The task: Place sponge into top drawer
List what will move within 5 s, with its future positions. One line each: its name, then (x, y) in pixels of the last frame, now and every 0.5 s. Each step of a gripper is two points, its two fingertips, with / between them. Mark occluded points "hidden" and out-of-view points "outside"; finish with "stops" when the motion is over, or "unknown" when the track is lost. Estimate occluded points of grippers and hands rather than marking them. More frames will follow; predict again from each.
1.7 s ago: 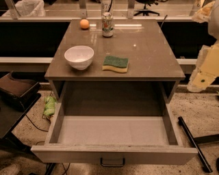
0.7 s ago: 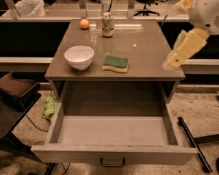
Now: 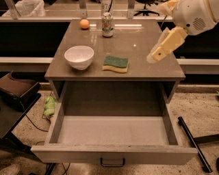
green and yellow sponge: (116, 64) (116, 64) (116, 64) (116, 64) (116, 64) (113, 64) (112, 65) stops
robot gripper: (150, 60)/(158, 8) (141, 65)/(149, 20) (132, 70)/(140, 32) (121, 76)/(130, 45) (113, 78)/(120, 54) (110, 77)/(115, 57) (110, 77)/(114, 57) (109, 77)/(114, 58) (109, 77)/(113, 58) (110, 77)/(113, 58) (110, 78)/(115, 55)

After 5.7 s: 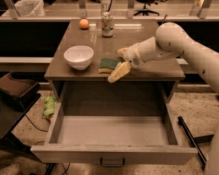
green and yellow sponge: (112, 66) (111, 66) (111, 67) (115, 59) (122, 62) (130, 71) (133, 100) (130, 102) (119, 108) (108, 114) (109, 116)
robot gripper: (110, 80)/(118, 52) (108, 77)/(115, 55) (107, 75)/(112, 58) (113, 66)/(118, 50) (120, 69)/(126, 53) (128, 79)/(135, 61) (130, 109)/(137, 92) (127, 110)/(134, 93) (117, 116)/(122, 100) (106, 121)/(112, 106) (106, 121)/(113, 105)

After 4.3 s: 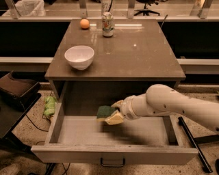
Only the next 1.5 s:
green and yellow sponge: (108, 114) (109, 116) (110, 117) (110, 119)

